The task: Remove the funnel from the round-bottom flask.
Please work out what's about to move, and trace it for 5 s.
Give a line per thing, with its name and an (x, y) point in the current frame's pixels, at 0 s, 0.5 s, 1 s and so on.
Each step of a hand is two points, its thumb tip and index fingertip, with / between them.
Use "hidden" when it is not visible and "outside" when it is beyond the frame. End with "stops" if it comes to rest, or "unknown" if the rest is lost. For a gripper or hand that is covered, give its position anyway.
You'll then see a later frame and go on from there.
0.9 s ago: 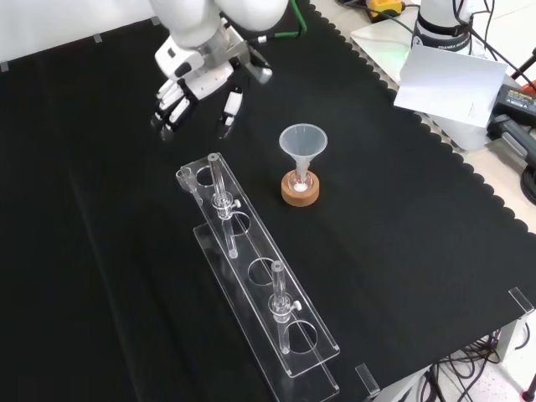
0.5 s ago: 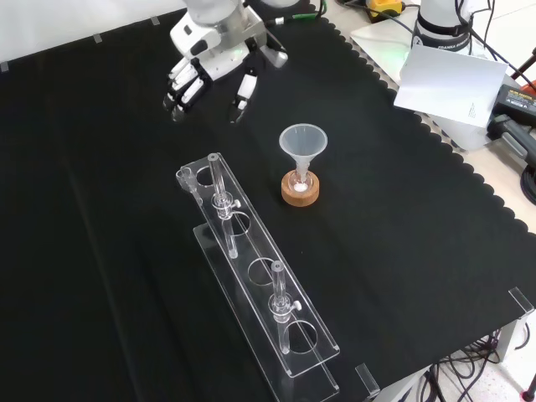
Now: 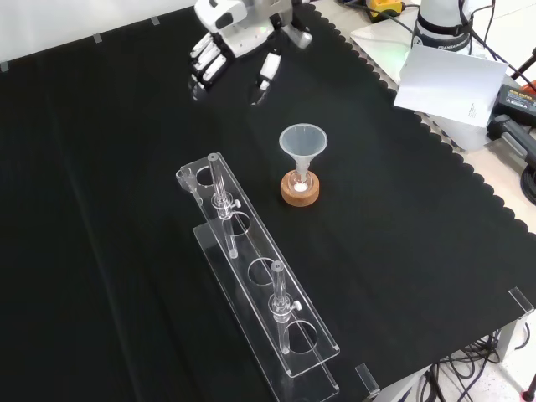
white five-fingered robot hand: (255, 103)/(198, 98) (291, 95)/(232, 92) (321, 104)/(256, 105) (343, 116)/(268, 121) (350, 127)/(272, 137) (343, 131)/(271, 145) (343, 137)/(270, 151) (345, 147)/(273, 163) (347, 151)/(276, 167) (345, 150)/(276, 166) (339, 151)/(278, 167)

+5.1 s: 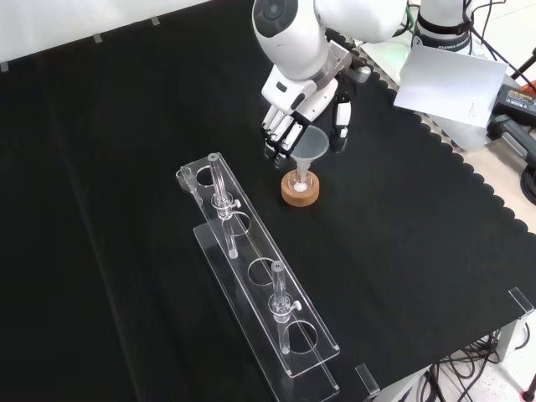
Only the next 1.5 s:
translucent plastic funnel: (306, 148) (305, 144) (307, 142) (310, 127)
white five-fingered robot hand: (338, 151)/(279, 168) (333, 149)/(277, 158) (336, 146)/(280, 154) (339, 132)/(281, 140)

